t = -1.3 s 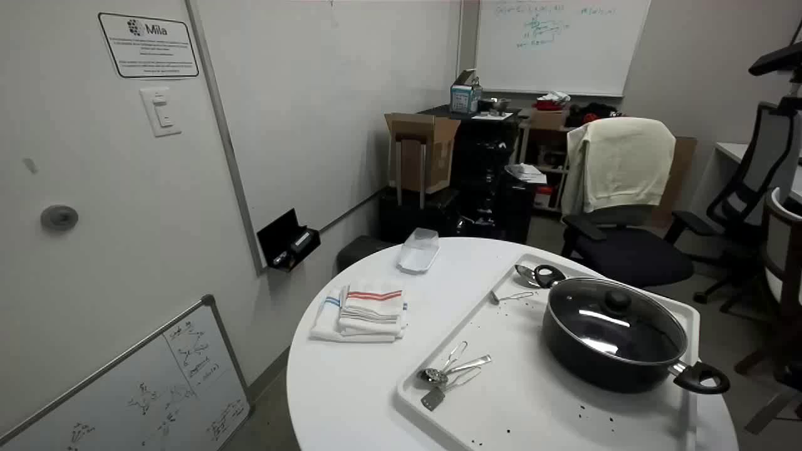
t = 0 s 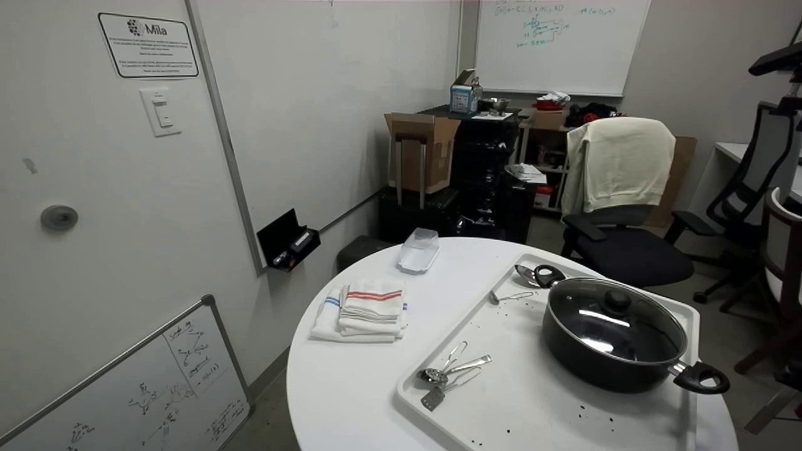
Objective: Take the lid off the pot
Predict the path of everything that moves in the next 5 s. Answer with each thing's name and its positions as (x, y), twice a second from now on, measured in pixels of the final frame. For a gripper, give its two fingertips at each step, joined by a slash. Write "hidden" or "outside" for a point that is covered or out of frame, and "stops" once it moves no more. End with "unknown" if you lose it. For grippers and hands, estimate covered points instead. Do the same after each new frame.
glass lid with black knob: (618, 318) (618, 318) (618, 318) (618, 318) (618, 318) (618, 318) (618, 318) (616, 317) (616, 315) (610, 306) (598, 292)
gripper: outside (725, 170)/(749, 190) (678, 211)/(703, 235) (637, 238)/(658, 265) (618, 266)/(637, 293) (613, 279)/(632, 306) (608, 283)/(630, 311) (606, 291)/(619, 308) (607, 292)/(618, 306) (610, 286)/(620, 301) (597, 271)/(606, 285)

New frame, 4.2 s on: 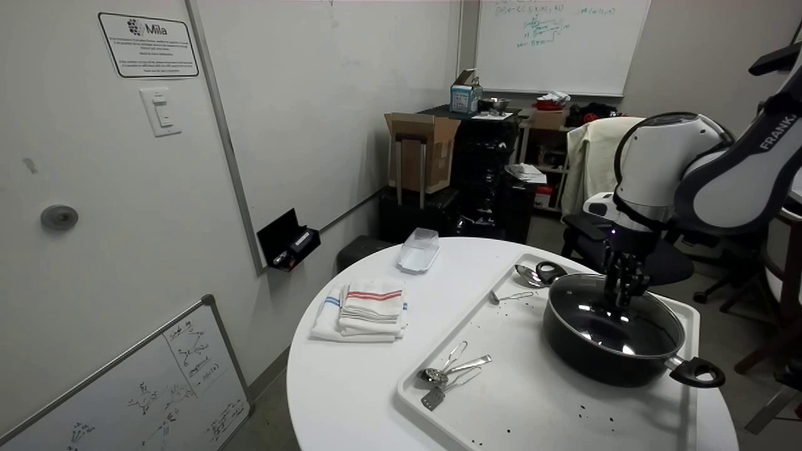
glass lid with black knob: (617, 314) (605, 301) (594, 287) (573, 281) (561, 304) (562, 338) (563, 372) (564, 404) (567, 411) stops
gripper: (608, 290)/(619, 305) (607, 283)/(617, 297) (589, 262)/(599, 277) (569, 253)/(581, 269) (556, 272)/(571, 290) (543, 303)/(562, 322) (537, 344)/(559, 364) (546, 373)/(571, 391) (550, 382)/(575, 400) (549, 389)/(574, 408) (546, 387)/(580, 413)

